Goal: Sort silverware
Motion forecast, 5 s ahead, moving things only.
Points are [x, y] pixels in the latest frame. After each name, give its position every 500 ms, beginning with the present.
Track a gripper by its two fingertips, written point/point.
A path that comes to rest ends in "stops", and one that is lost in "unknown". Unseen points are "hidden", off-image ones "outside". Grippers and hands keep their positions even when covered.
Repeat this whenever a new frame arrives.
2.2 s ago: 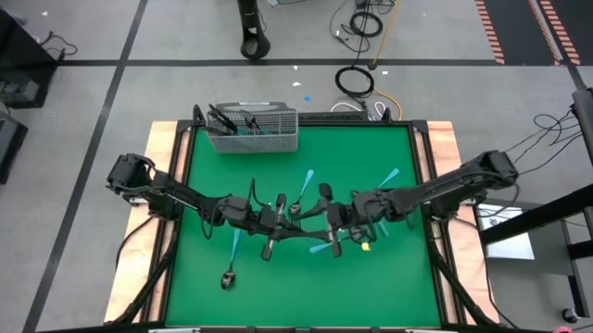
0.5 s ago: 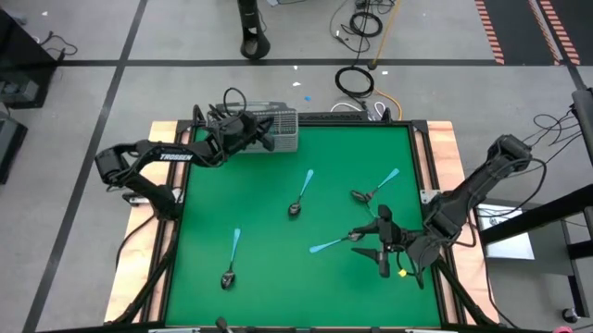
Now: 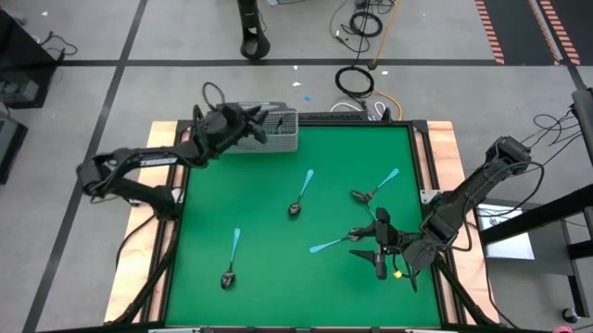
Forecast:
spoon with blue handle: [379, 186] [379, 186] [379, 186] [379, 186] [379, 186] [374, 189] [369, 193] [368, 193] [381, 183] [394, 173] [378, 176]
spoon with blue handle: [370, 211] [370, 211] [370, 211] [370, 211] [370, 211] [363, 214] [356, 217] [351, 219] [358, 219] [364, 219] [363, 229]
spoon with blue handle: [339, 240] [339, 240] [339, 240] [339, 240] [339, 240] [334, 241] [330, 241] [326, 241] stops
robot's left gripper: [263, 108]/[269, 112] [297, 176]/[299, 185] [336, 213]/[337, 223] [375, 180]/[377, 189] [376, 166]/[380, 173] [374, 180]/[377, 188] [372, 188]/[374, 196] [364, 192]/[365, 197] [373, 191]/[373, 192] [401, 169]/[401, 170] [380, 169]/[380, 169]
robot's right gripper: [349, 251]/[351, 235] [352, 247]/[355, 233] [358, 245]/[361, 233] [376, 272]/[378, 259] [381, 282]/[384, 269] [379, 280]/[382, 268] [378, 281]/[381, 269] [378, 282]/[381, 271] [378, 282]/[381, 271] [378, 288]/[380, 276] [377, 288]/[379, 276]

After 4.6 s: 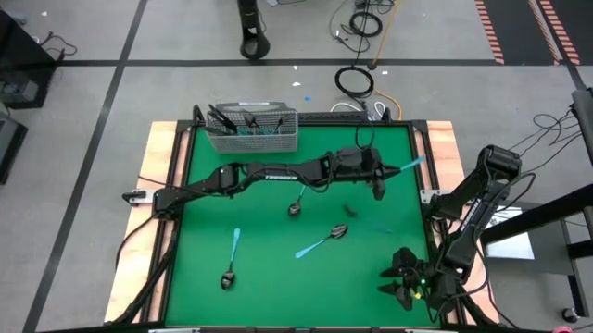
spoon with blue handle: [397, 171] [373, 177] [349, 182] [284, 143] [254, 128] hidden hidden hidden hidden hidden hidden
spoon with blue handle: [365, 219] [363, 231] [360, 243] stops
robot's left gripper: [401, 170]/[401, 171] [372, 169]/[372, 169] [371, 194]/[371, 194] [291, 141]/[291, 141] [252, 120]/[252, 120] [258, 128]/[258, 128] [265, 130]/[262, 132] [268, 122]/[265, 129] [286, 136]/[286, 144] [294, 128]/[295, 136] [288, 113]/[289, 121]
robot's right gripper: [378, 289]/[380, 277] [375, 285]/[377, 272] [367, 277]/[369, 264] [365, 275]/[367, 261] stops

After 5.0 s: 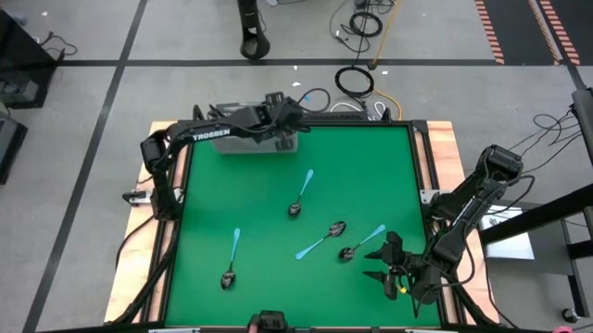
grey cutlery basket: [252, 129] [252, 129] [252, 129] [252, 129] [246, 128] [240, 128] stops
robot's left gripper: [288, 113]/[289, 121] [286, 112]/[288, 120] [296, 128]/[296, 136] [312, 126]/[313, 134] [292, 117]/[293, 124] [276, 109]/[277, 116] [245, 98]/[248, 106] [225, 111]/[231, 117] [267, 177]/[268, 185] [290, 212]/[292, 221] [303, 198]/[307, 205]
robot's right gripper: [362, 272]/[364, 258] [363, 273]/[365, 259] [363, 273]/[365, 259] [363, 274]/[365, 260] [363, 273]/[365, 259] [364, 273]/[365, 259] [364, 274]/[365, 260] [364, 273]/[365, 259] [350, 249]/[355, 235] [344, 242]/[349, 229] [343, 244]/[346, 230]

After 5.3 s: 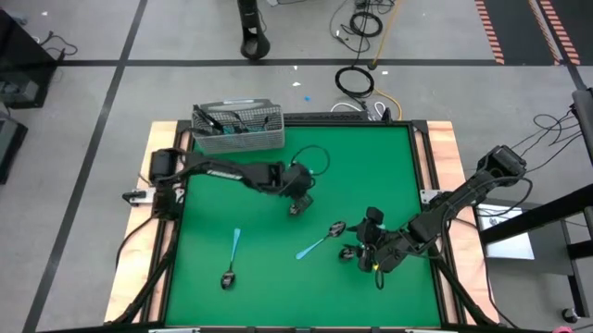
spoon with blue handle: [301, 195] [300, 194] [299, 193] [299, 193] [300, 194] [287, 183] [273, 137] [267, 123] [261, 109] [260, 107] [262, 113]
robot's left gripper: [299, 185]/[304, 191] [303, 187]/[307, 193] [295, 186]/[299, 192] [298, 189]/[303, 195] [298, 196]/[300, 200] [289, 188]/[289, 188] [271, 132]/[271, 132] [251, 98]/[251, 99] [248, 94]/[247, 95] [258, 102]/[258, 102] [263, 104]/[260, 108]

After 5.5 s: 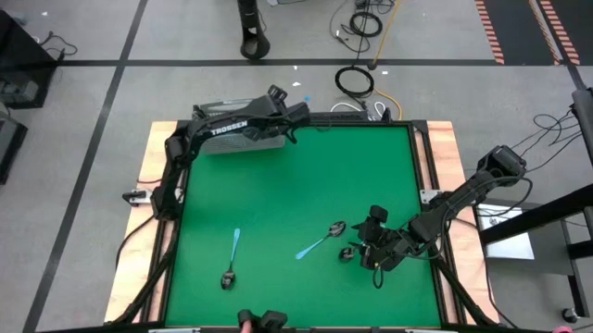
spoon with blue handle: [232, 261] [232, 261] [232, 261] [232, 261] [232, 261] [232, 261] [232, 261] [235, 247] [243, 189] [240, 129] [244, 105]
robot's left gripper: [261, 102]/[257, 109] [261, 130]/[262, 138] [263, 202]/[267, 210] [233, 247]/[237, 255] [228, 258]/[233, 263] [228, 258]/[234, 262] [231, 261]/[235, 265] [234, 255]/[235, 256] [241, 193]/[241, 194] [238, 125]/[238, 125] [240, 94]/[240, 94]

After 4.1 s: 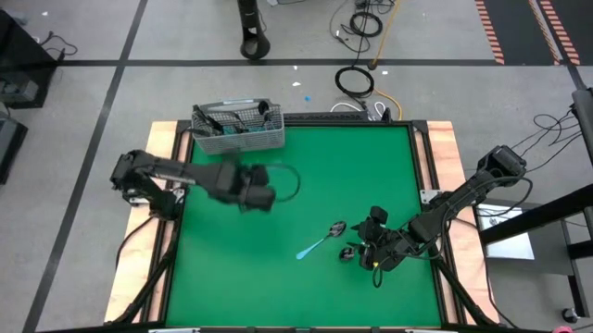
spoon with blue handle: [322, 240] [322, 240] [322, 240] [322, 240] [322, 240] [322, 240] [322, 240] [322, 240] [322, 240] [322, 240] [321, 223]
spoon with blue handle: [246, 171] [239, 119] [246, 105] [256, 107] [264, 114] [266, 118] stops
robot's left gripper: [246, 174]/[246, 174] [234, 115]/[234, 115] [242, 95]/[242, 95] [254, 102]/[254, 102] [263, 109]/[259, 111] [264, 100]/[259, 105] [293, 154]/[294, 163] [316, 232]/[317, 240] [325, 235]/[327, 242] [323, 235]/[326, 241] [325, 232]/[325, 232]
robot's right gripper: [347, 242]/[351, 229] [347, 242]/[351, 229] [347, 241]/[351, 228] [347, 239]/[350, 226] [347, 239]/[350, 226] [346, 239]/[350, 226] [346, 240]/[350, 227] [354, 253]/[357, 240] [357, 250]/[361, 238] stops

